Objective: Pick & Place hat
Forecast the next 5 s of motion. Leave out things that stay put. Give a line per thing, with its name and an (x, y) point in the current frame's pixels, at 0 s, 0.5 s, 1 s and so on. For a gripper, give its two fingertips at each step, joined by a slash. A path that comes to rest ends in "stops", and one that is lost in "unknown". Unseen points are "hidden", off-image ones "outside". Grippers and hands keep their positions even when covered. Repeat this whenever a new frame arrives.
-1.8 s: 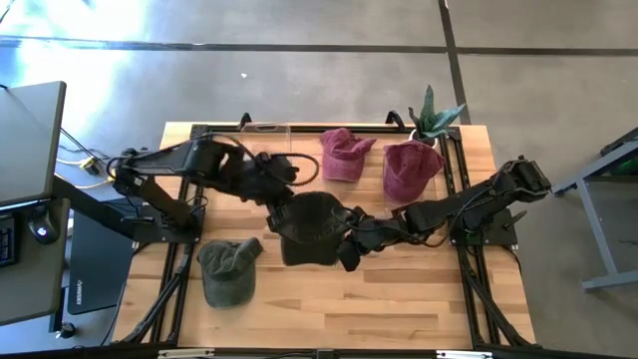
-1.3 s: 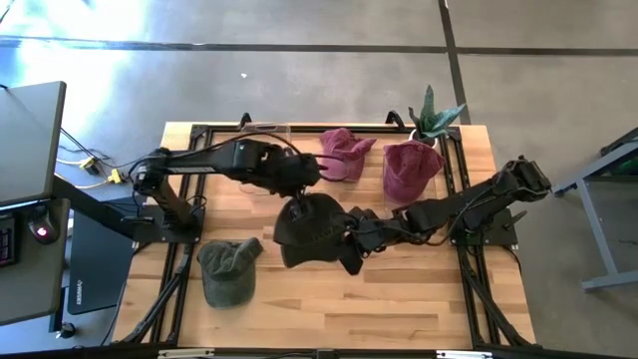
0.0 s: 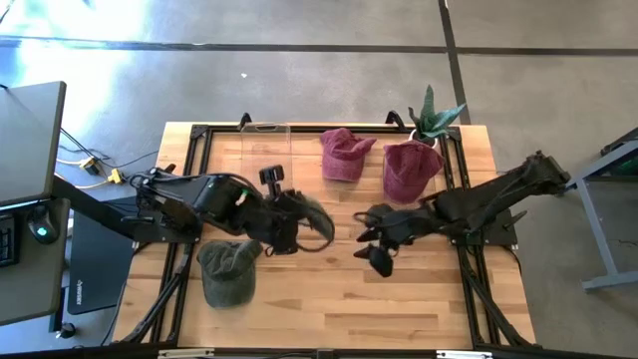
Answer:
dark green cap: (304, 219) (297, 257) (290, 295) (305, 279) (307, 275) (308, 253) (296, 220) (297, 201) stops
robot's left gripper: (301, 202)/(302, 203) (306, 247)/(306, 248) (294, 276)/(293, 277) (304, 264)/(304, 264) (305, 259)/(304, 260) (305, 249)/(304, 250) (257, 224)/(258, 239) (231, 208)/(237, 218) (231, 188)/(241, 195) (252, 197)/(263, 203) (253, 198)/(266, 204)
robot's right gripper: (354, 255)/(357, 242) (349, 253)/(349, 239) (343, 253)/(341, 244) (323, 260)/(316, 257) (332, 260)/(321, 261) (324, 258)/(323, 258) (315, 236)/(315, 236) (324, 216)/(324, 215) stops

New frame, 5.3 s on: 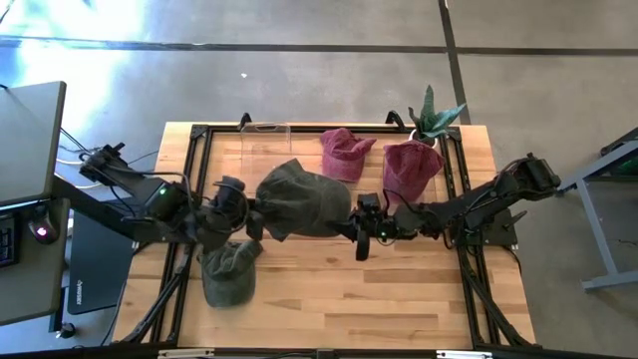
dark green cap: (301, 201) (310, 208) (289, 217) (267, 225) (268, 160) (266, 146) (264, 136) (265, 136) stops
robot's left gripper: (267, 201)/(279, 210) (286, 214)/(288, 220) (282, 227)/(282, 228) (261, 209)/(261, 210) (267, 158)/(267, 159) (255, 123)/(254, 124) (258, 119)/(258, 119) (266, 126)/(266, 128) (260, 100)/(263, 110) (259, 121)/(262, 132) (235, 135)/(245, 145)
robot's right gripper: (326, 224)/(326, 223) (327, 230)/(327, 230) (329, 243)/(329, 240) (353, 263)/(351, 250) (355, 261)/(354, 248) (352, 242)/(355, 232) (349, 223)/(354, 215) (348, 220)/(353, 212) (346, 230)/(350, 221) (348, 233)/(351, 223) (362, 210)/(365, 198)

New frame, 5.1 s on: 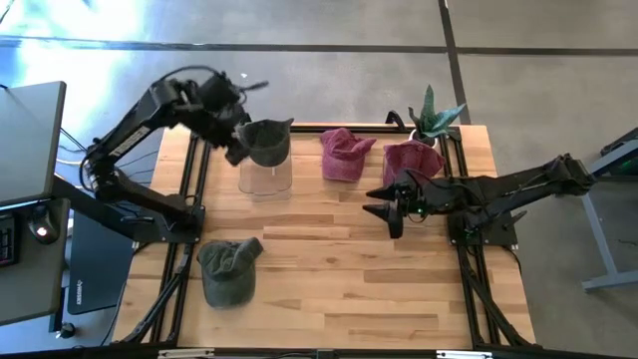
maroon cap: (344, 155) (344, 155) (344, 155) (344, 155) (344, 155) (341, 161) (337, 173) (345, 163) (350, 162) (361, 179) (360, 182)
robot's left gripper: (237, 146)/(246, 156) (238, 223)/(251, 233) (280, 244)/(290, 251) (270, 239)/(279, 250) (269, 240)/(277, 252) (267, 207)/(274, 217) (283, 175)/(289, 187) (259, 160)/(262, 162) (314, 152)/(314, 153) (343, 153)/(343, 153) (320, 171)/(320, 171)
robot's right gripper: (362, 207)/(365, 195) (362, 210)/(364, 199) (342, 209)/(342, 194) (337, 189)/(336, 172) (339, 173)/(340, 162) (339, 164)/(339, 164) (364, 155)/(364, 155) (391, 148)/(391, 147) (394, 149)/(394, 149) (389, 165)/(389, 165) (392, 164)/(392, 163)

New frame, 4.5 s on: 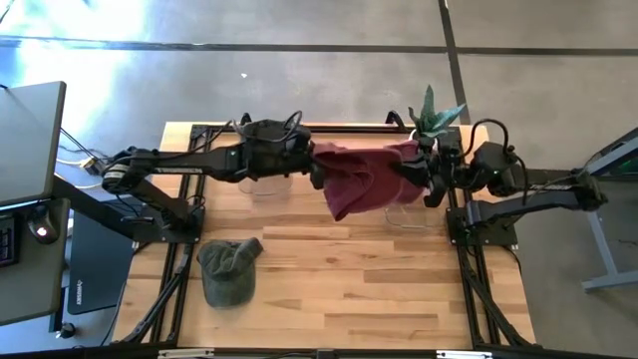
maroon cap: (361, 179) (360, 182) (359, 185) (349, 189) (298, 194) (319, 185) (325, 169) (325, 171) (324, 171) (344, 209) (362, 246)
robot's left gripper: (343, 153)/(343, 153) (320, 171)/(320, 171) (323, 160)/(327, 176) (334, 176)/(334, 177) (312, 191)/(312, 191) (312, 172)/(312, 172) (323, 164)/(323, 164) (324, 163)/(324, 163) (324, 162)/(324, 162) (324, 164)/(329, 166) (345, 195)/(341, 207)
robot's right gripper: (389, 165)/(389, 165) (392, 164)/(392, 163) (392, 166)/(392, 165) (388, 174)/(388, 173) (391, 185)/(393, 173) (343, 208)/(347, 194) (323, 204)/(331, 188) (318, 194)/(329, 175) (319, 185)/(324, 178) (336, 210)/(336, 210) (371, 243)/(371, 243)

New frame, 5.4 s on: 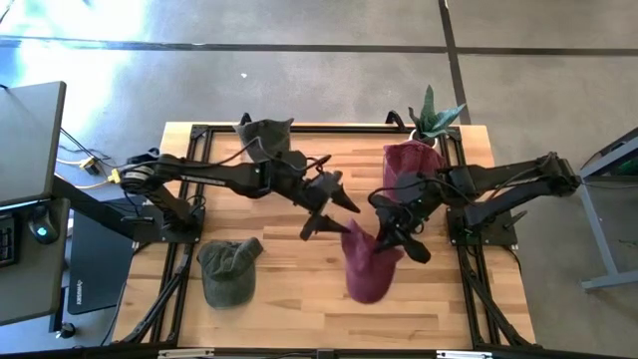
maroon cap: (370, 262) (366, 256) (364, 257) (360, 252) (356, 247) (364, 237) (401, 206) (408, 192) (406, 192) (406, 187) (406, 187)
robot's left gripper: (359, 212)/(351, 231) (366, 216)/(358, 236) (352, 242)/(349, 247) (350, 240)/(349, 241) (352, 236)/(352, 237) (351, 227)/(349, 231) (337, 220)/(335, 226) (338, 217)/(337, 223) (338, 216)/(338, 221) (337, 214)/(338, 219) (297, 202)/(298, 211)
robot's right gripper: (373, 252)/(373, 252) (367, 248)/(367, 247) (367, 247)/(366, 246) (373, 231)/(370, 222) (357, 243)/(352, 226) (363, 240)/(362, 238) (413, 185)/(413, 184) (398, 196)/(398, 195) (407, 175)/(407, 172) (411, 162)/(416, 147) (392, 179)/(396, 170)

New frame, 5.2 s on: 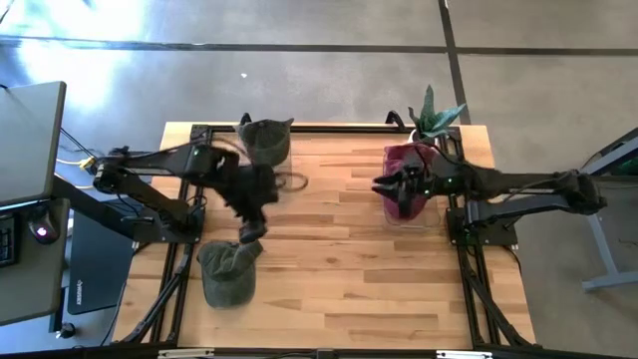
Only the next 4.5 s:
dark green cap: (229, 271) (233, 270) (266, 262) (296, 254) (297, 254) (290, 239) (286, 228) (288, 228) (290, 226) (293, 225)
robot's left gripper: (267, 221)/(268, 230) (216, 252)/(222, 258) (283, 247)/(285, 249) (288, 293)/(286, 298) (303, 281)/(298, 296) (288, 256)/(288, 265) (276, 236)/(277, 237) (279, 256)/(279, 267) (277, 242)/(277, 256) (284, 236)/(284, 237)
robot's right gripper: (371, 189)/(373, 182) (353, 199)/(353, 191) (352, 188)/(353, 179) (354, 198)/(355, 189) (358, 205)/(358, 196) (365, 202)/(365, 192) (370, 192)/(371, 182) stops

